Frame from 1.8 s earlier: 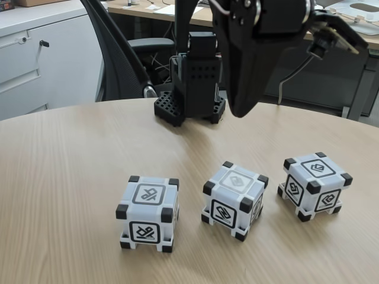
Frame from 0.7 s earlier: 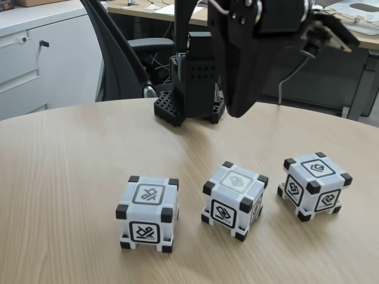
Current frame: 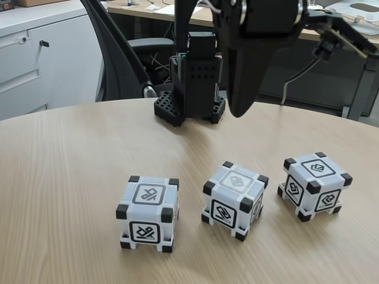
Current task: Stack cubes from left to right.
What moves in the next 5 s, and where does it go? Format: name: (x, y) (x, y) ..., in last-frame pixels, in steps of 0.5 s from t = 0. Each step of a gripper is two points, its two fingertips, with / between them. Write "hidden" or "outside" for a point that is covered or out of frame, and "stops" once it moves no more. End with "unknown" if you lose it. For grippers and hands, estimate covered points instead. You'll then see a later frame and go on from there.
gripper: (239, 118)/(239, 118) (240, 118)/(240, 118) (267, 115)/(267, 115) (300, 127)/(300, 127) (301, 130)/(337, 162) (301, 129)/(342, 172) (288, 146)/(317, 193) (287, 167)/(319, 213) (281, 172)/(311, 219) (288, 172)/(318, 212) (293, 176)/(314, 201)

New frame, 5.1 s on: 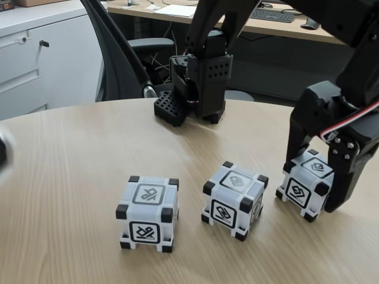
white cube with black corners: (312, 185) (301, 158) (291, 130) (203, 123) (155, 125) (148, 138) (148, 156) (149, 166) (153, 169) stops
gripper: (293, 176)/(313, 201) (331, 154)/(363, 175) (294, 126)/(318, 147) (192, 128)/(195, 151) (155, 125)/(149, 147) (154, 142)/(147, 167) (154, 158)/(146, 185) (160, 157)/(153, 186) (159, 157)/(153, 195) (159, 151)/(154, 198) (159, 147)/(149, 193)

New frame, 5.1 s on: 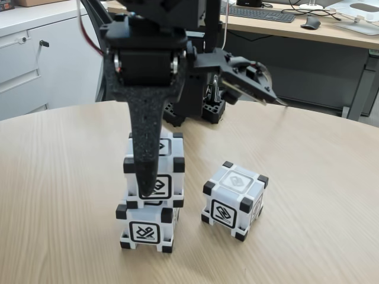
gripper: (159, 147)/(149, 193) (161, 147)/(151, 195) (182, 142)/(180, 188) (181, 124)/(186, 162) (184, 108)/(193, 137) (239, 107)/(279, 133) (242, 119)/(251, 152) (243, 127)/(230, 160) (237, 142)/(223, 180) (229, 153)/(211, 195) (233, 168)/(217, 211)

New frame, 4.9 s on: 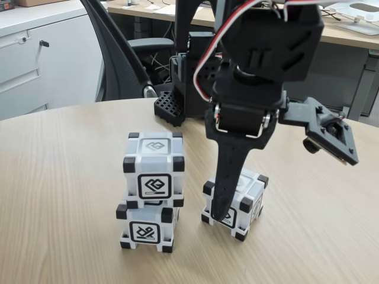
white cube with black corners: (235, 200) (235, 200) (235, 200) (235, 200) (235, 200) (235, 200) (234, 201) (233, 206) (233, 209) (236, 210) (270, 202)
gripper: (233, 167)/(217, 210) (237, 176)/(216, 216) (238, 175)/(218, 217) (250, 166)/(231, 205) (265, 164)/(253, 203) (262, 170)/(249, 210) (243, 172)/(227, 210) (228, 175)/(209, 211) (232, 189)/(220, 219) (232, 195)/(226, 221) (247, 190)/(249, 215)

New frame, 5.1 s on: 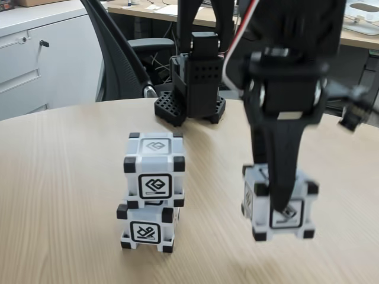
white cube with black corners: (279, 201) (253, 159) (227, 117) (201, 75) (195, 81) (177, 84) (152, 82) (148, 87) (148, 96) (148, 106) (147, 112)
gripper: (261, 182)/(266, 206) (293, 115)/(309, 117) (253, 86)/(265, 74) (194, 89)/(188, 83) (195, 85)/(188, 91) (172, 84)/(161, 89) (160, 88)/(147, 95) (154, 85)/(139, 90) (155, 96)/(139, 105) (155, 99)/(139, 109) (157, 104)/(142, 117)

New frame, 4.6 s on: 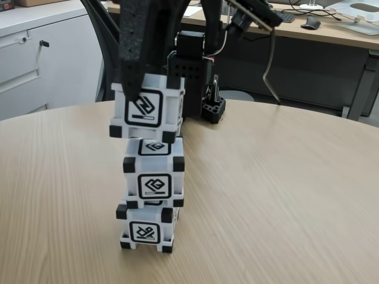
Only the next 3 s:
white cube with black corners: (148, 108) (147, 113) (147, 119) stops
gripper: (155, 99)/(139, 109) (159, 106)/(142, 122) (157, 103)/(132, 129) (157, 102)/(132, 132) (159, 86)/(134, 103) (155, 51)/(127, 33) (213, 68)/(213, 68)

